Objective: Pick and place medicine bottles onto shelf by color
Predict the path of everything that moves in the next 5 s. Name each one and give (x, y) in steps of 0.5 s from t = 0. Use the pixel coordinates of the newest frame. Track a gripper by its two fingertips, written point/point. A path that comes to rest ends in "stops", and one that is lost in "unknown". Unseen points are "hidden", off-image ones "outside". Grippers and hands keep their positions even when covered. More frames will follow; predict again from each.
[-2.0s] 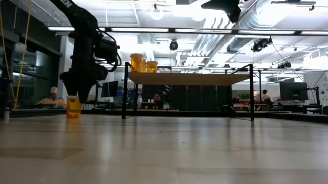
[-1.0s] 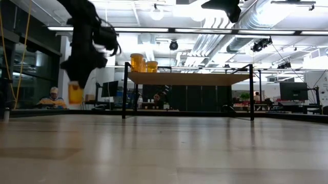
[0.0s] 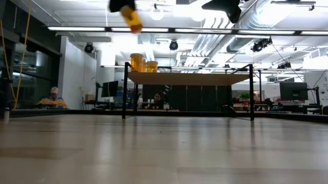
amber pill bottle: (132, 19) (155, 52) (151, 64) (152, 64) (153, 65) (153, 65) (153, 65) (153, 65) (153, 65) (155, 65) (156, 65)
robot's left gripper: (131, 20)/(135, 13) (151, 47)/(155, 46) (149, 59)/(153, 58) (152, 58)/(155, 58) (151, 58)/(156, 58) (157, 49)/(162, 48) (153, 43)/(154, 42) (150, 55)/(150, 55) (150, 55)/(150, 55) (153, 57)/(153, 57) (157, 46)/(157, 46)
robot's right gripper: outside/(202, 8) (204, 1)/(204, 12) (204, 2)/(204, 13) (203, 3)/(204, 14) (203, 3)/(204, 14) (203, 3)/(204, 14) (205, 7)/(206, 17) (205, 8)/(206, 18) stops

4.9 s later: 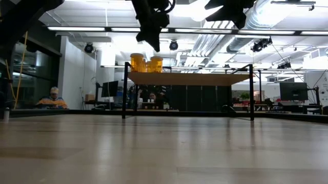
robot's left gripper: (156, 49)/(156, 49) (158, 18)/(158, 18) outside outside outside outside outside outside outside outside outside
robot's right gripper: (205, 10)/(206, 20) (205, 10)/(206, 19) (203, 16)/(203, 17) (178, 33)/(178, 33) (168, 64)/(168, 64) (162, 67)/(162, 67) (158, 65)/(158, 65) (161, 66)/(161, 66) (158, 63)/(158, 63) (177, 31)/(177, 31) outside

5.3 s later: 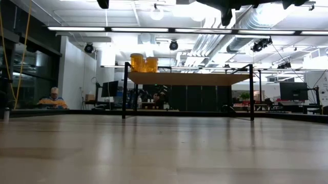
amber pill bottle: hidden hidden hidden hidden hidden hidden hidden hidden hidden (109, 24) (123, 35)
robot's left gripper: outside outside outside outside outside outside outside outside (45, 41)/(21, 24) (114, 29)/(111, 20) (137, 20)/(138, 14)
robot's right gripper: outside outside (196, 1)/(196, 1) (197, 9)/(197, 9) (203, 28)/(203, 28) (204, 31)/(204, 31) (205, 31)/(205, 31) (206, 36)/(206, 36) (206, 36)/(206, 36) (206, 38)/(206, 38) (206, 41)/(206, 41)

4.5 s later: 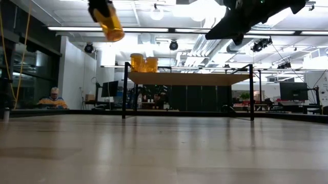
amber pill bottle: (109, 24) (123, 35) (137, 46) (151, 57) (151, 59) (152, 61) stops
robot's left gripper: (114, 29)/(111, 20) (137, 20)/(138, 14) (151, 50)/(154, 49) (148, 55)/(151, 55) (150, 58)/(152, 58) (149, 62)/(151, 62) (150, 62)/(152, 63) (150, 55)/(153, 55) (155, 38)/(159, 36) (158, 10)/(163, 5) outside

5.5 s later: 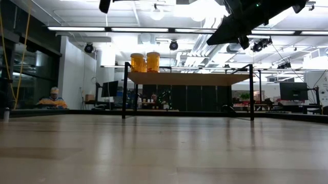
amber pill bottle: (136, 63) (136, 63) (136, 63) (138, 63) (141, 61) stops
robot's left gripper: outside (153, 30)/(153, 30) (162, 59)/(162, 59) (157, 58)/(157, 58) (165, 43)/(165, 43) outside outside outside outside outside outside
robot's right gripper: (207, 44)/(207, 44) (207, 44)/(207, 44) (208, 45)/(208, 45) (208, 45)/(208, 45) (208, 45)/(208, 45) (207, 43)/(207, 43) (206, 41)/(206, 41) (207, 44)/(207, 44) (214, 54)/(214, 54) stops

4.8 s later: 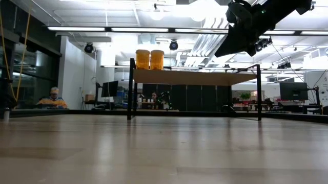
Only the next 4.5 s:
amber pill bottle: hidden hidden hidden hidden hidden (83, 38) (149, 19) (182, 33) (185, 38) (185, 52)
robot's left gripper: outside outside outside outside outside (70, 41)/(45, 39) (152, 6)/(149, 2) (183, 27)/(185, 28) (182, 30)/(184, 30) (184, 29)/(188, 28)
robot's right gripper: (215, 56)/(215, 56) (215, 56)/(215, 56) (216, 56)/(216, 56) (216, 56)/(216, 56) (217, 57)/(217, 57) (214, 54)/(214, 54) (201, 8)/(201, 8) (209, 8)/(209, 8) (194, 38)/(194, 38) (191, 40)/(191, 40)

